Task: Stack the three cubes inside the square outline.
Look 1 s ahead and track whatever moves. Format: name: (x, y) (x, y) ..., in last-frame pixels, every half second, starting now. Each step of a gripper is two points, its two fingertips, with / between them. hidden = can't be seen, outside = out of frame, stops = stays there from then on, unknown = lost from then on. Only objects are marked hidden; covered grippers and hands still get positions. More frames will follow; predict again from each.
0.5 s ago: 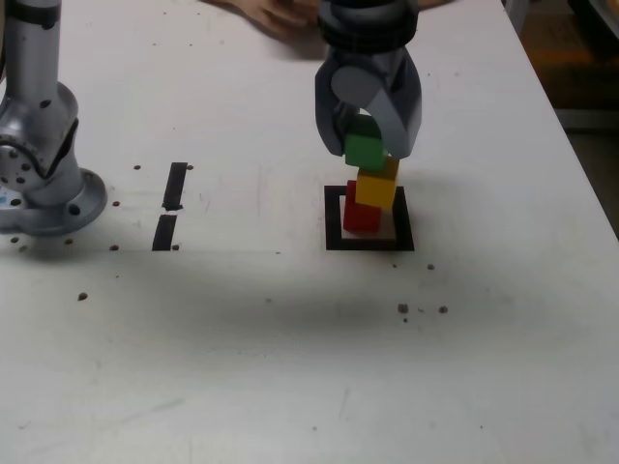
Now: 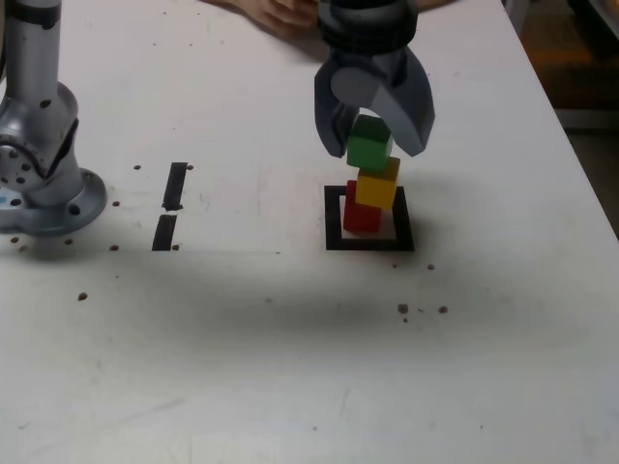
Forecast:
gripper: (427, 163)/(355, 148) (424, 155)/(339, 136) (323, 93)/(234, 71)

